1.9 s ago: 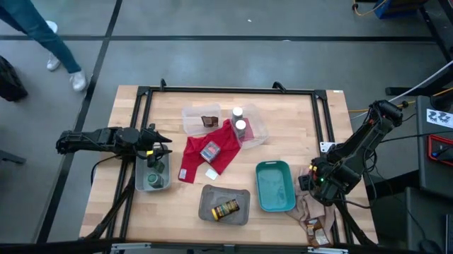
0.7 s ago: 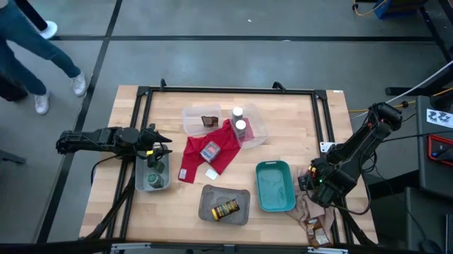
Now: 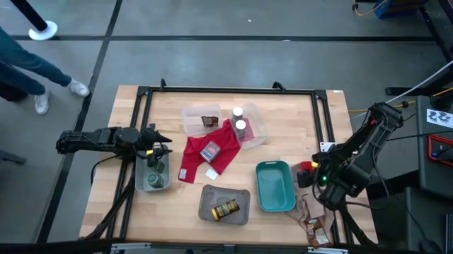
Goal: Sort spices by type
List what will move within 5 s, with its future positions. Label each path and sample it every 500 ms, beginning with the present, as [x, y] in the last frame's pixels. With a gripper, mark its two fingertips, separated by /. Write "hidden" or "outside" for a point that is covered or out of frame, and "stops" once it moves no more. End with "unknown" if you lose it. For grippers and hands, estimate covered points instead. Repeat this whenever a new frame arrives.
red-lidded spice tin: [303, 169] [284, 171] [277, 171] [278, 175] [279, 178] stops
robot's left gripper: [172, 142]/[173, 150] [175, 138]/[175, 146] [175, 138]/[175, 146] [175, 138]/[175, 146] [175, 138]/[175, 146] [175, 138]/[175, 146] [175, 137]/[175, 146] [175, 134]/[174, 142] [184, 133]/[184, 142] [196, 136]/[196, 146] [202, 144]/[202, 153]
robot's right gripper: [299, 176]/[308, 175] [281, 177]/[289, 174] [275, 178]/[284, 174] [274, 180]/[283, 175] [277, 185]/[287, 180] [280, 188]/[289, 182] [282, 186]/[291, 180] [281, 179]/[291, 172] [265, 165]/[274, 157] [236, 151]/[242, 140] [223, 145]/[228, 136]

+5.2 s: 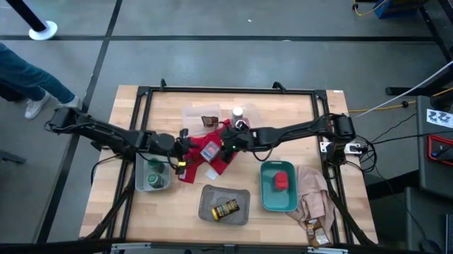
red-lidded spice tin: [210, 152] [210, 152] [210, 152] [210, 152] [210, 152] [208, 151] [205, 155] [202, 159] [201, 160] stops
robot's left gripper: [202, 150]/[202, 160] [209, 159]/[208, 166] [206, 163]/[206, 164] [206, 160]/[206, 161] [205, 159]/[205, 159] [204, 159]/[204, 160] [201, 161]/[201, 162] [199, 162]/[199, 162] [198, 164]/[198, 164] stops
robot's right gripper: [220, 144]/[226, 136] [218, 141]/[222, 136] [218, 141]/[220, 139] [219, 142]/[220, 140] [218, 145]/[219, 143] [214, 146]/[215, 145] [212, 150]/[213, 149] [208, 155]/[209, 153] stops

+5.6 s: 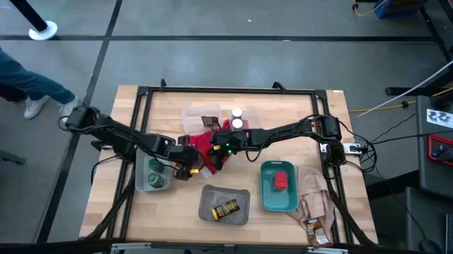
robot's left gripper: [195, 160]/[195, 160] [198, 161]/[198, 161] [195, 165]/[195, 165] [198, 167]/[198, 167] [204, 162]/[202, 168] [209, 148]/[205, 158] [206, 151]/[199, 159] stops
robot's right gripper: [207, 154]/[208, 152] [205, 155]/[206, 153] [205, 155]/[206, 154] [212, 151]/[213, 149] [238, 135]/[239, 132] [256, 127]/[257, 125] [257, 127]/[258, 125] [257, 127]/[258, 125] [257, 128]/[258, 126] [265, 126]/[266, 124] [259, 131]/[260, 130]

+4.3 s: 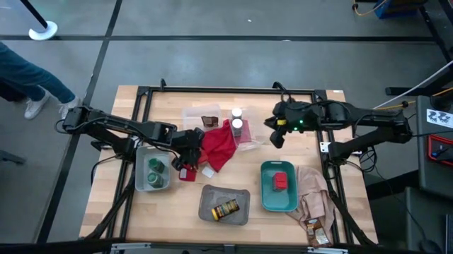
robot's left gripper: [205, 149]/[199, 158] [203, 151]/[196, 158] [206, 152]/[199, 159] [206, 151]/[199, 158] [208, 150]/[202, 158] [208, 151]/[202, 159] [207, 157]/[201, 165] stops
robot's right gripper: [264, 124]/[265, 122] [260, 131]/[261, 129] [265, 128]/[266, 126] [269, 136]/[270, 134] [269, 138]/[269, 136] [268, 139]/[269, 138] [272, 138]/[273, 136] [274, 141]/[275, 139] [279, 143]/[279, 142] [281, 147]/[281, 146] [285, 150]/[285, 149]

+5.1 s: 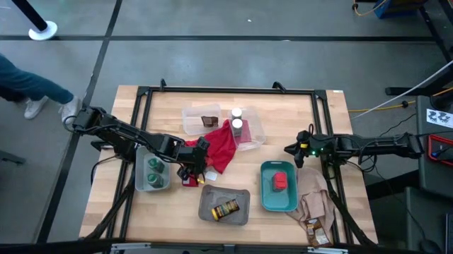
red-lidded spice tin: [202, 164] [202, 164] [202, 164] [202, 164] [203, 163] [205, 162] [206, 162] [206, 162] [208, 162] [218, 162] [228, 160]
robot's left gripper: [209, 157]/[204, 165] [209, 157]/[204, 165] [210, 155]/[204, 164] [210, 156]/[203, 164] [211, 154]/[202, 164] [213, 152]/[205, 163] [212, 154]/[205, 166] [210, 158]/[205, 165] [211, 159]/[206, 166] [217, 157]/[213, 165] [228, 154]/[224, 164]

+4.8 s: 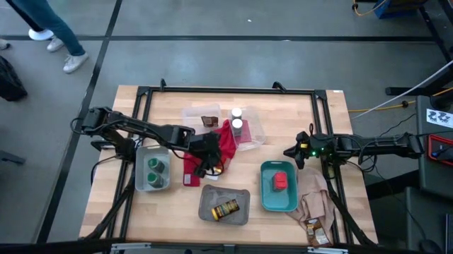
red-lidded spice tin: [223, 162] [236, 158] [250, 157] [259, 153] [273, 156] [274, 159] [272, 162] [265, 166] stops
robot's left gripper: [223, 155]/[219, 164] [236, 152]/[234, 162] [250, 152]/[248, 162] [259, 148]/[259, 159] [272, 152]/[272, 162] [276, 155]/[276, 164] [270, 159]/[271, 168] [264, 160]/[265, 169] stops
robot's right gripper: [284, 154]/[284, 152] [280, 156]/[280, 155] [284, 154]/[283, 152] [294, 152]/[292, 149] [295, 155]/[290, 147] stops

